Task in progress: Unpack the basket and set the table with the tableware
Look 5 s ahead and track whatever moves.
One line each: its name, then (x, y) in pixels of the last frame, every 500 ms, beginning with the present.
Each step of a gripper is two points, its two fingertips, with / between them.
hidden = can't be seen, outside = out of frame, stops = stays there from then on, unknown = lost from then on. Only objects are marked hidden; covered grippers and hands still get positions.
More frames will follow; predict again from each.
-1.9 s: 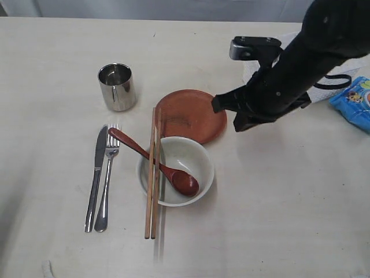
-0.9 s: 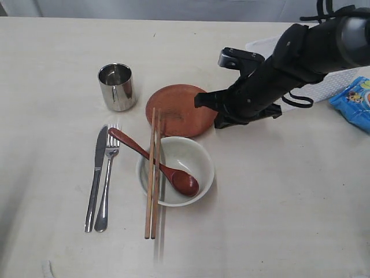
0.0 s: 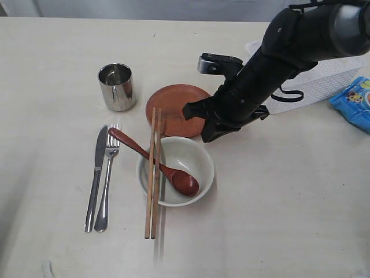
brown round plate: (181, 111) (180, 110) (176, 106) (173, 103) stops
robot's right gripper: (204, 138)/(204, 138) (207, 134)/(207, 134) (206, 122)/(206, 122) (187, 90)/(210, 93) (299, 86)/(323, 81) (355, 130)/outside (361, 134)/outside outside outside (343, 122)/outside (356, 120)/outside

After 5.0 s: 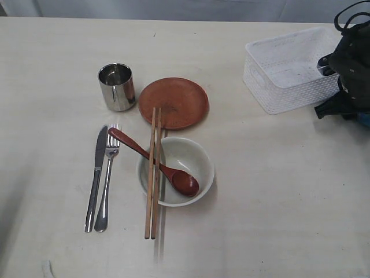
blue bag of chips: (368, 103) (369, 102) (368, 102) (359, 108) (337, 122) (307, 139) (300, 141) (290, 141) (277, 142) stops
robot's right gripper: (356, 120)/outside (368, 115)/(368, 115) outside outside outside (335, 157)/(335, 157) (330, 128)/(361, 127) (312, 143)/(334, 142) (308, 151)/(308, 151) (306, 141)/(308, 141) (287, 145)/(316, 148)

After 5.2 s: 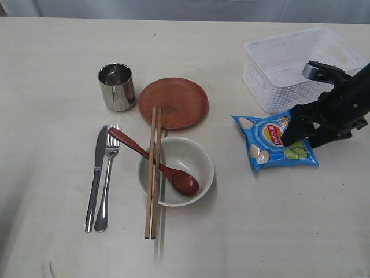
blue bag of chips: (275, 141) (242, 119) (186, 52) (165, 56) (170, 77) (171, 87) (170, 94) stops
robot's right gripper: (283, 144)/(309, 147) (282, 123)/(282, 123) (220, 49)/(220, 49) (180, 61)/(180, 61) (186, 79)/(187, 79) (185, 92)/(186, 92) (177, 96)/(193, 95) (175, 86)/(197, 85) outside outside outside

